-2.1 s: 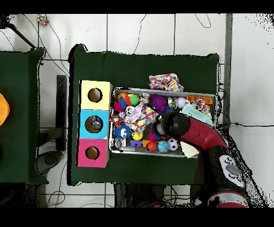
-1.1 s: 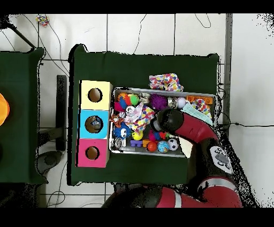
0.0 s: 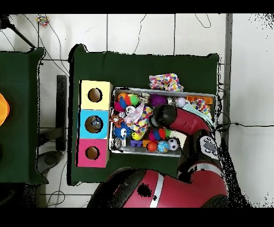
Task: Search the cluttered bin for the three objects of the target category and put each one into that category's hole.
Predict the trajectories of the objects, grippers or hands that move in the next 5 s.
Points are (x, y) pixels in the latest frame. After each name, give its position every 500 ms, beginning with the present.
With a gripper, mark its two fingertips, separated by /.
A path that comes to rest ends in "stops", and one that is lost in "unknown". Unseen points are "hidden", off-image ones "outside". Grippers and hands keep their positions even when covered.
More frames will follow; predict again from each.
polka-dot cloth: (139, 119) (138, 118) (136, 116) (139, 116) (142, 117) (143, 117) (142, 117) (141, 118) (139, 121) (137, 126) (136, 128)
gripper: (161, 116)/(165, 122) (159, 117)/(163, 124) (156, 111)/(159, 119) (160, 110)/(163, 118) (164, 109)/(167, 117) (162, 107)/(164, 115) (159, 105)/(160, 113) (154, 102)/(155, 110) (143, 107)/(144, 115) (139, 114)/(140, 122) (138, 121)/(138, 121)

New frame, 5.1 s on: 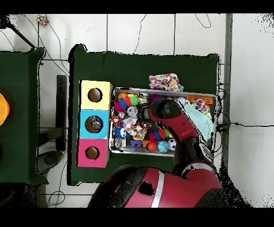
polka-dot cloth: (136, 128) (140, 127) (153, 128) (171, 126) (180, 122) (183, 122) (186, 124) (188, 124) (190, 121) (189, 118) (184, 115)
mint green cloth: (197, 120) (197, 120) (197, 120) (197, 121) (199, 125) (200, 126) (200, 126) (201, 127) (202, 128) stops
gripper: (138, 121)/(138, 121) (144, 120)/(144, 120) (165, 120)/(165, 120) (185, 119)/(185, 119) (195, 121)/(195, 121) (197, 121)/(197, 121) (199, 119)/(201, 123) (200, 117)/(205, 124) (205, 115)/(209, 122) (207, 115)/(211, 122) (202, 110)/(205, 118)

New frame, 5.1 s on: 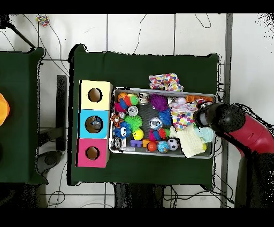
gripper: (201, 109)/(204, 118) (200, 111)/(203, 119) (200, 106)/(203, 115) (186, 105)/(190, 114) (169, 107)/(173, 116) (167, 105)/(170, 113) (161, 107)/(165, 114) (161, 109)/(164, 117) (162, 111)/(165, 119) (163, 113)/(165, 121) (163, 118)/(164, 125)

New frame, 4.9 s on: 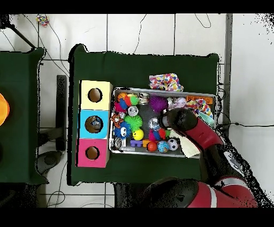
shiny silver ball: (155, 124) (153, 126) (152, 128) (154, 126) (150, 125) (148, 125) (147, 127) (145, 131) (146, 133) (148, 129) (147, 126)
gripper: (163, 115)/(165, 122) (160, 123)/(161, 130) (158, 128)/(159, 136) (161, 128)/(162, 135) (158, 119)/(158, 127) (156, 113)/(155, 121) (152, 115)/(151, 123) (147, 119)/(147, 127) (149, 123)/(150, 131) (154, 124)/(156, 132) (159, 125)/(161, 133)

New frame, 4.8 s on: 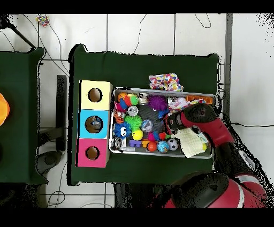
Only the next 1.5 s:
gripper: (159, 125)/(161, 133) (162, 124)/(164, 131) (161, 121)/(163, 129) (160, 118)/(162, 125)

